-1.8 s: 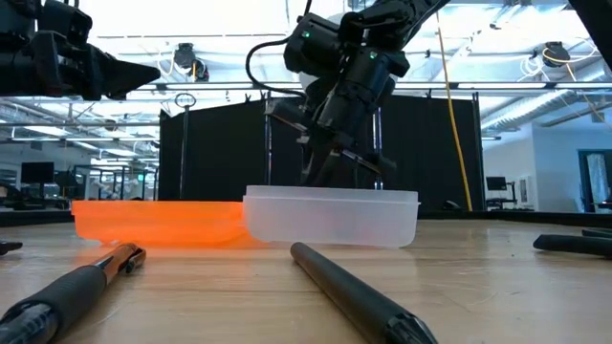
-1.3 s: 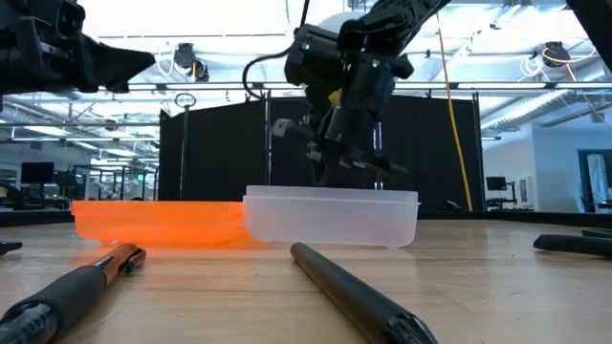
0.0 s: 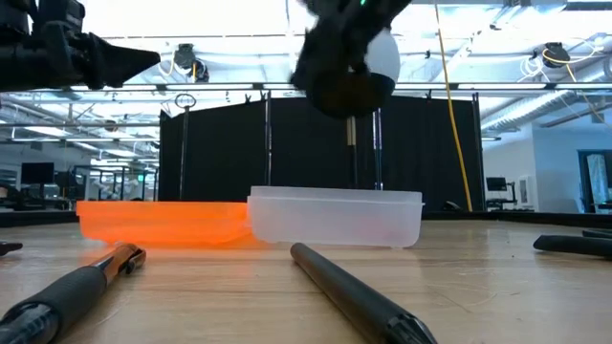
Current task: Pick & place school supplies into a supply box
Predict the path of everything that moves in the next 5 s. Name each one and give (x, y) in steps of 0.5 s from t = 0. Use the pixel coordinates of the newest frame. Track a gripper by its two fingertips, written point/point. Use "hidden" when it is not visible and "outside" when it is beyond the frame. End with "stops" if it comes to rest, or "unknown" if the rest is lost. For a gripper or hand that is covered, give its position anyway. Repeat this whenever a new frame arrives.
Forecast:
black pen: (4, 247) (4, 247) (4, 247) (4, 247) (4, 247) (4, 247) (4, 247) (4, 247) (4, 247) (4, 247) (4, 270)
robot's left gripper: (160, 57)/(159, 56) (163, 73)/(163, 72) (163, 96)/(164, 95) (164, 128)/(164, 127) (151, 92)/(151, 92) (90, 100)/(91, 100) outside outside outside outside outside
robot's right gripper: (291, 83)/(298, 87) (372, 80)/(372, 80) (416, 50)/(416, 50) (423, 64)/(423, 64) (424, 60)/(424, 60) (429, 64)/(429, 64) (457, 23)/(457, 23) (457, 21)/(457, 21) (457, 20)/(457, 20) stops

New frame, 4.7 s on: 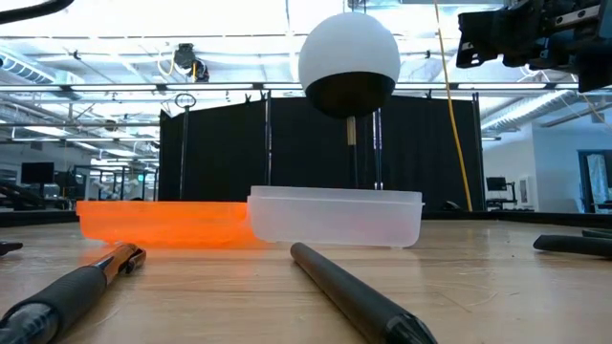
yellow highlighter: hidden hidden (21, 147) (207, 16) (301, 77) (310, 148) (310, 163) (311, 179) hidden hidden hidden
black pen: (4, 247) (4, 286) stops
robot's left gripper: outside outside outside (220, 22)/(223, 16) (299, 95)/(302, 91) (313, 148)/(316, 146) (317, 152)/(320, 150) (305, 182)/(309, 181) (323, 201)/(328, 199) (328, 212)/(340, 208) (342, 179)/(360, 170)
robot's right gripper: (456, 15)/(456, 15) (456, 16)/(456, 16) (456, 17)/(456, 17) (456, 17)/(456, 17) (456, 20)/(456, 20) (457, 34)/(457, 34) (457, 35)/(457, 35) stops

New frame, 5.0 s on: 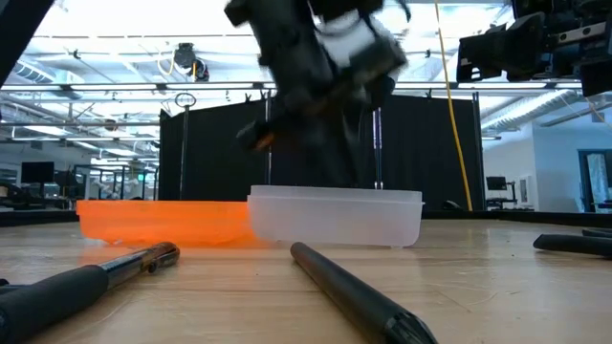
robot's left gripper: (342, 179)/(360, 170) outside outside (199, 25)/(199, 25) (164, 36)/(164, 36) (159, 60)/(158, 59) (156, 76)/(155, 75) (158, 68)/(156, 67) (164, 60)/(163, 59) (167, 63)/(166, 62) (166, 66)/(165, 65)
robot's right gripper: (458, 40)/(458, 40) (457, 28)/(457, 28) (457, 29)/(457, 29) (456, 34)/(456, 34) (451, 31)/(451, 31) (418, 38)/(418, 38) outside (465, 67)/(465, 67) (540, 157)/(551, 163) (547, 160)/(569, 169) (579, 219)/(604, 227)

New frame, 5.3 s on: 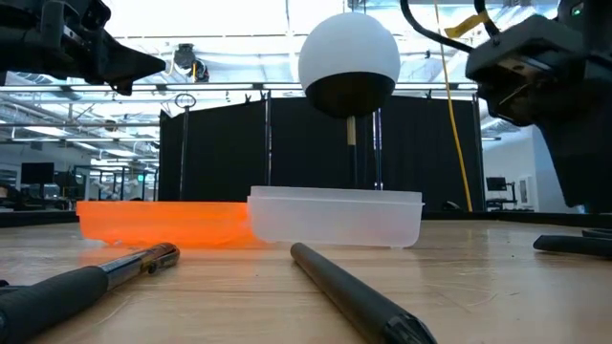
black-handled scissors: (588, 244) (588, 244) (583, 243) (582, 243) (582, 237) (580, 228) (578, 219) (523, 158) (429, 87) (341, 116) (314, 174)
robot's left gripper: (166, 66)/(165, 65) (166, 67)/(165, 66) (166, 67)/(165, 66) (166, 67)/(165, 66) (166, 69)/(165, 68) (164, 78)/(163, 77) (164, 79)/(163, 77) (164, 79)/(163, 78) (165, 74)/(164, 73) stops
robot's right gripper: (584, 205)/(608, 211) (605, 242)/outside (568, 254)/(574, 252) (596, 281)/(598, 273) (600, 289)/(600, 276) (599, 288)/(598, 281) (583, 259)/(587, 258) (493, 141)/(493, 142) (393, 99)/(393, 99) (325, 133)/(325, 133) (317, 174)/(317, 174)

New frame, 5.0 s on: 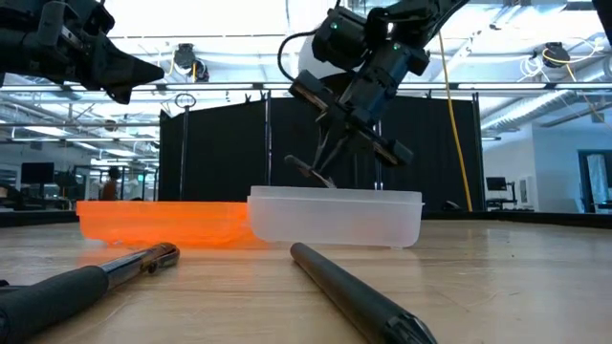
robot's left gripper: (165, 75)/(164, 74) (165, 75)/(164, 73) (165, 75)/(164, 73) (165, 75)/(164, 73) (165, 75)/(164, 74) (164, 79)/(163, 77) (158, 109)/(157, 107) (177, 76)/(176, 75) (169, 43)/(169, 42) outside outside
robot's right gripper: (317, 174)/(317, 174) (336, 191)/(336, 191) (343, 200)/(347, 202) (321, 175)/(332, 183) (342, 101)/(345, 107) (377, 73)/(377, 73) (412, 91)/(412, 91) (439, 88)/(439, 88) (476, 67)/(476, 67) (483, 70)/(483, 70) (482, 66)/(482, 66)

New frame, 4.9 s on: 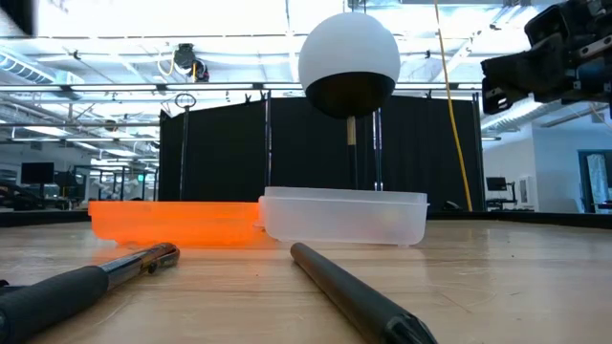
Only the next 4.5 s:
black pen: (2, 285) (2, 285) (2, 285) hidden hidden (268, 37) (364, 164) hidden hidden hidden
robot's left gripper: (39, 40)/(37, 38) outside outside outside outside (282, 42)/(288, 36) (363, 167)/(370, 163) (323, 189)/(330, 187) (310, 208)/(316, 206) (320, 205)/(328, 202)
robot's right gripper: (483, 72)/(483, 72) (482, 64)/(482, 64) (482, 64)/(482, 64) (482, 65)/(482, 65) (482, 66)/(482, 66) (482, 74)/(482, 74) (483, 84)/(483, 84) stops

